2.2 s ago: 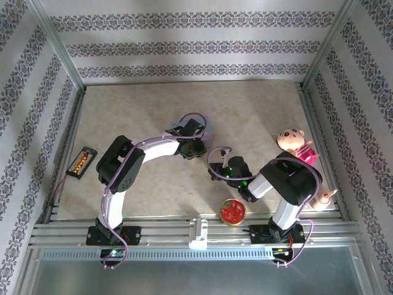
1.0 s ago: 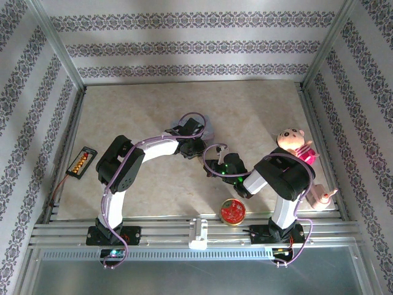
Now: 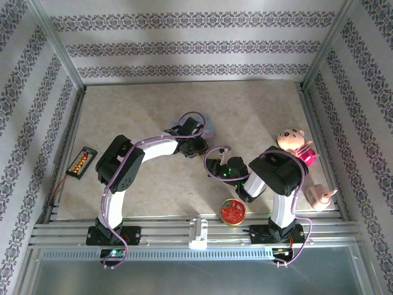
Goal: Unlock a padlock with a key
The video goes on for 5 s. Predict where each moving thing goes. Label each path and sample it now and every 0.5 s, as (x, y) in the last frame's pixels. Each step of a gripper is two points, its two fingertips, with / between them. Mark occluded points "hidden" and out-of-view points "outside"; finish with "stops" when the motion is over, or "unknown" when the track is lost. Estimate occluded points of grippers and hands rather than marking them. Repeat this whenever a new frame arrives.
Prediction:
robot's right gripper: (205, 158)/(205, 158) (209, 159)/(209, 159) (212, 159)/(212, 159) (210, 157)/(210, 157) (209, 156)/(209, 156) (208, 156)/(208, 156) (209, 156)/(209, 156) (210, 155)/(210, 155) (210, 154)/(210, 154) (208, 153)/(208, 153) (209, 151)/(210, 151)

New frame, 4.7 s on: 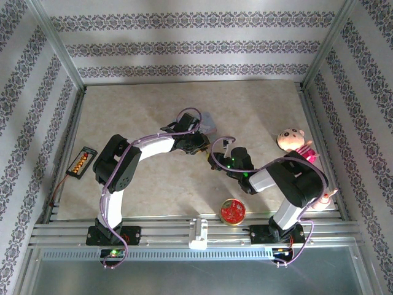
small padlock: (204, 149) (204, 147) (205, 146) (205, 145) (205, 144) (206, 142) (206, 141) (205, 140) (205, 139) (207, 141) (208, 142)
small silver key: (208, 153) (208, 152) (208, 150) (209, 149) (209, 148) (209, 146) (209, 145) (209, 143) (209, 143) (211, 145) (211, 147)
robot's left gripper: (193, 143)/(198, 140) (193, 142)/(198, 139) (193, 141)/(197, 138) (194, 140)/(198, 136) (195, 139)/(199, 135) (197, 138)/(200, 133) (196, 136)/(200, 132) (194, 134)/(198, 130) (196, 134)/(200, 130) (198, 137)/(202, 133) (199, 138)/(202, 134)
robot's right gripper: (209, 152)/(209, 152) (210, 150)/(210, 150) (209, 148)/(209, 149) (209, 146)/(210, 146) (210, 144)/(210, 144) (212, 143)/(212, 143) (211, 141)/(211, 141) (208, 137)/(208, 137) (211, 137)/(214, 138) (218, 139)/(224, 139) (215, 145)/(219, 145)

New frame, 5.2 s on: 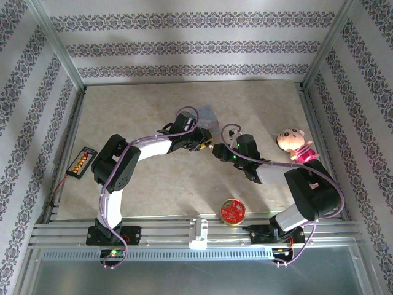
robot's right gripper: (214, 145)/(219, 146) (212, 144)/(216, 144) (212, 143)/(214, 143) (211, 143)/(213, 144) (211, 143)/(211, 143) (211, 143)/(211, 143) (211, 142)/(211, 143) (208, 140)/(208, 141) (217, 139)/(216, 145) (220, 135)/(222, 140) (210, 153)/(218, 151)

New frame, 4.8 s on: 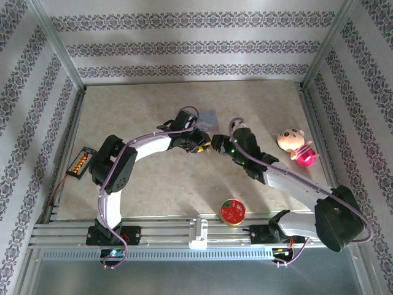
robot's right gripper: (215, 135)/(222, 137) (207, 161)/(216, 155) (205, 152)/(213, 147) (209, 147)/(210, 146) (207, 146)/(208, 146) (209, 146)/(209, 146) (208, 144)/(208, 144) (209, 141)/(209, 142) (219, 136)/(220, 139) (212, 143)/(215, 145) (208, 149)/(210, 150)

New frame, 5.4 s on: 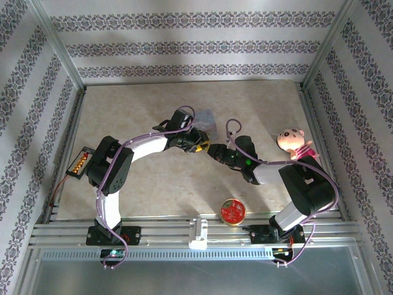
light blue tin box: (197, 126) (196, 125) (196, 123) (194, 121) (191, 119) (191, 121) (191, 125) stops
small padlock: (203, 146) (203, 145) (203, 143) (202, 140) (200, 136) (200, 141) (198, 148) stops
small silver key: (206, 150) (206, 149) (206, 147) (206, 144) (204, 140) (203, 145) (201, 152) stops
robot's left gripper: (195, 141)/(199, 137) (195, 140)/(199, 136) (194, 138)/(198, 134) (195, 135)/(198, 131) (191, 128)/(194, 124) (192, 137)/(196, 133) (188, 144)/(192, 140) (188, 144)/(192, 141) (188, 144)/(192, 141) (186, 144)/(192, 140) (186, 149)/(194, 143)
robot's right gripper: (208, 146)/(209, 147) (208, 145)/(208, 145) (207, 144)/(207, 144) (208, 142)/(208, 142) (206, 134)/(206, 134) (210, 135)/(209, 139) (211, 145)/(213, 150) (201, 151)/(205, 153) (200, 149)/(202, 150) stops

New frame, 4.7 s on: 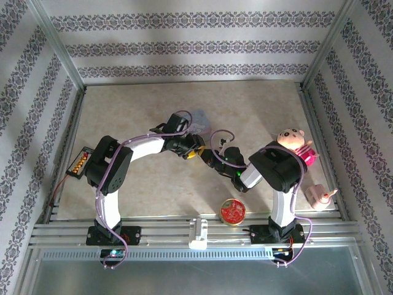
small padlock: (198, 149) (196, 149) (197, 148) (197, 146) (194, 147) (190, 149) stops
small silver key: (200, 153) (199, 153) (199, 151) (200, 150) (195, 151) (190, 153) (188, 154) stops
robot's left gripper: (187, 149)/(195, 143) (183, 150)/(192, 143) (184, 141)/(189, 137) (186, 140)/(188, 138) (185, 140)/(186, 140) (177, 143)/(180, 142) (170, 147)/(178, 143) (153, 128)/(174, 121) (143, 127)/(163, 122) stops
robot's right gripper: (201, 150)/(201, 150) (200, 149)/(200, 149) (200, 147)/(200, 147) (200, 146)/(200, 147) (199, 147)/(199, 150) (203, 151)/(205, 155) (201, 145)/(204, 149) (199, 144)/(205, 147) (196, 146)/(202, 149) (193, 147)/(199, 150) (190, 146)/(195, 148)

